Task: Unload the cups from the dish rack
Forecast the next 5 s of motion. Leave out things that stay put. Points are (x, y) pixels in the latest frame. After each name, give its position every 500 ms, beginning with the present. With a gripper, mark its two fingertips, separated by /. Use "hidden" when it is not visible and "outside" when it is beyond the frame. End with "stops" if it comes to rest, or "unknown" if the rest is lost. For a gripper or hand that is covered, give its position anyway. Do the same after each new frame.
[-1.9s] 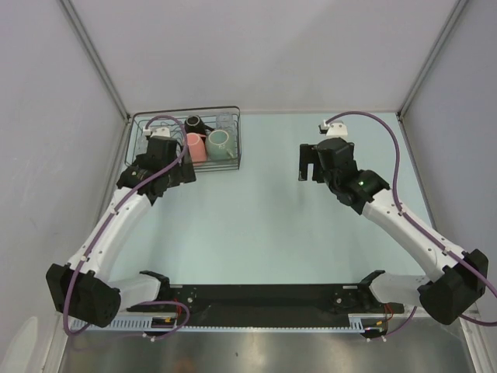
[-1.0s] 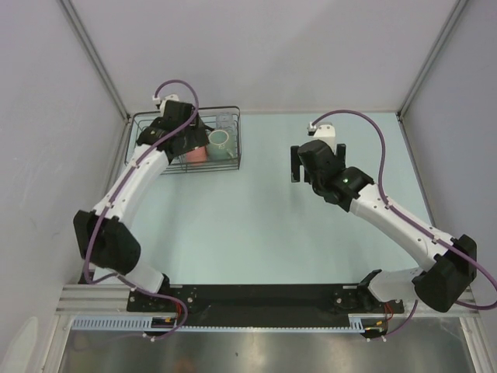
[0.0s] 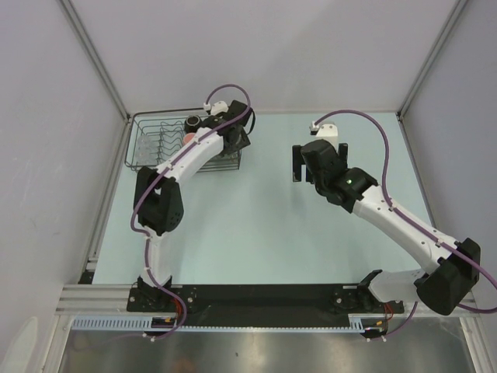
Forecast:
robot's left gripper: (223, 153)/(240, 145) (224, 155)/(236, 146) (227, 153)/(236, 145) (224, 153)/(233, 144) (225, 153)/(234, 145) (226, 155)/(233, 149) (227, 156)/(233, 151) (233, 155)/(234, 155) stops
robot's right gripper: (301, 167)/(330, 166) (301, 174)/(330, 172) (301, 179)/(330, 177) (303, 182)/(332, 180) (304, 183)/(333, 181) stops

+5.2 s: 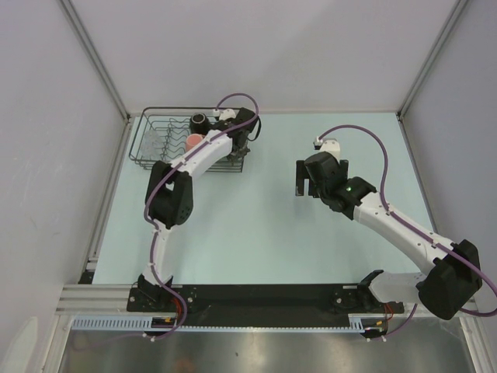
green mug: (226, 147) (227, 142) (226, 133) (218, 120) (220, 134) (231, 139) (238, 144) (241, 147) (241, 149) (241, 151) (246, 153)
robot's left gripper: (233, 157)/(236, 156) (231, 152)/(234, 151) (224, 143)/(227, 142) (219, 128)/(222, 126) (220, 155)/(222, 153) (228, 150)/(229, 148) (235, 159)/(235, 158) (236, 165)/(236, 163) (237, 167)/(237, 166) (238, 171)/(239, 170) (240, 175)/(241, 172)
robot's right gripper: (302, 184)/(331, 184) (301, 185)/(330, 184) (301, 184)/(329, 184) (294, 180)/(321, 181) (284, 171)/(310, 173) (283, 161)/(303, 169) (284, 144)/(288, 154) (261, 138)/(263, 146) (243, 144)/(244, 150) (236, 145)/(236, 146) (238, 148)/(238, 149)

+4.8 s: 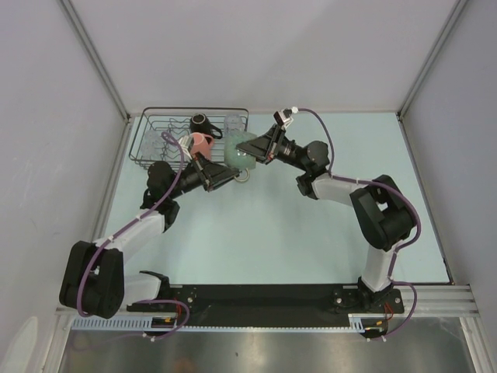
green mug: (241, 152) (258, 156) (313, 135) (372, 153) (376, 156) (370, 159) (367, 161) (366, 160) stops
robot's left gripper: (239, 172)/(239, 171) (242, 173)/(245, 166) (229, 174)/(240, 163) (213, 188)/(228, 176) (210, 202)/(227, 189) (209, 207)/(226, 195) (209, 208)/(226, 196) (210, 209)/(226, 197) (187, 176)/(209, 164) (182, 146)/(207, 137) (188, 145)/(213, 138)
robot's right gripper: (237, 146)/(236, 147) (251, 149)/(251, 150) (301, 121)/(303, 122) (362, 146)/(364, 146) (366, 142)/(368, 143) (357, 152)/(358, 153) (355, 155)/(356, 157) (348, 136)/(362, 146) (326, 93)/(344, 105) (269, 158)/(289, 161) (275, 158)/(295, 160)

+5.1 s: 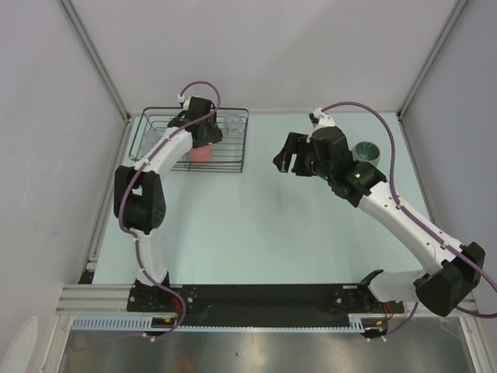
pink mug: (199, 148) (199, 148) (199, 148) (199, 147) (214, 139) (229, 139) (236, 139) (237, 142) (239, 144) (241, 146) (256, 147)
robot's left gripper: (188, 147)/(212, 140) (186, 150)/(209, 143) (191, 150)/(208, 145) (188, 150)/(207, 144) (195, 133)/(214, 124) (223, 154)/(232, 143) (233, 146)/(233, 136) (235, 149)/(234, 140) (238, 151)/(236, 142) (240, 153)/(237, 143) (245, 152)/(242, 142)
robot's right gripper: (275, 160)/(295, 162) (275, 161)/(294, 163) (275, 162)/(294, 165) (274, 161)/(293, 163) (273, 157)/(291, 160) (276, 146)/(290, 154) (269, 143)/(274, 150) (249, 140)/(253, 146) (240, 141)/(242, 145) (239, 144)/(239, 144) (258, 142)/(258, 143)

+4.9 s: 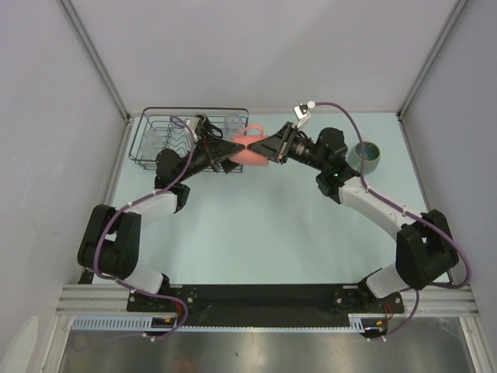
pink mug: (250, 148) (283, 143) (343, 144) (343, 154) (337, 157) stops
robot's left gripper: (247, 155)/(243, 145) (244, 153)/(242, 142) (234, 174)/(242, 162) (231, 183)/(240, 172) (229, 188)/(240, 177) (229, 193)/(240, 182) (229, 194)/(240, 183) (229, 194)/(240, 183) (218, 135)/(235, 125) (194, 129)/(216, 122) (186, 121)/(210, 113)
robot's right gripper: (250, 145)/(250, 146) (271, 147)/(272, 148) (332, 138)/(333, 138) (332, 151)/(334, 151) (325, 153)/(327, 153) (326, 155)/(327, 156) (324, 154)/(328, 155) (320, 146)/(331, 149) (301, 110)/(317, 114) (283, 158)/(299, 158) (280, 159)/(295, 159)

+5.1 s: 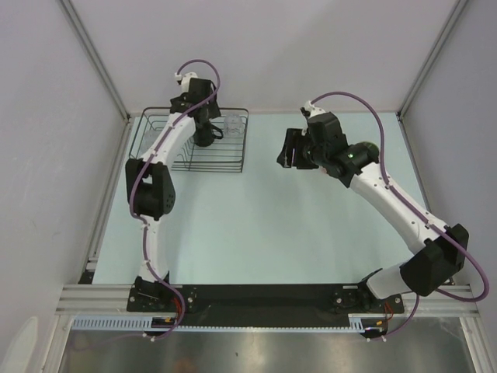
black mug: (203, 129) (203, 131) (204, 131) (205, 133) (205, 136) (205, 128) (214, 138) (218, 145) (223, 150) (229, 155) (234, 160)
robot's left gripper: (187, 122)/(210, 113) (190, 133)/(211, 124) (193, 132)/(212, 123) (194, 134)/(212, 125) (192, 135)/(211, 127) (191, 126)/(211, 116) (200, 138)/(217, 125) (211, 149)/(217, 134) (222, 149)/(220, 137) (229, 160)/(227, 151) (232, 162)/(230, 152)
robot's right gripper: (279, 160)/(294, 160) (277, 167)/(293, 167) (278, 173)/(293, 173) (277, 175)/(292, 175) (277, 171)/(291, 171) (275, 168)/(290, 169) (274, 165)/(288, 166) (266, 157)/(279, 158) (273, 143)/(280, 150) (259, 139)/(261, 145) (245, 145)/(246, 152)

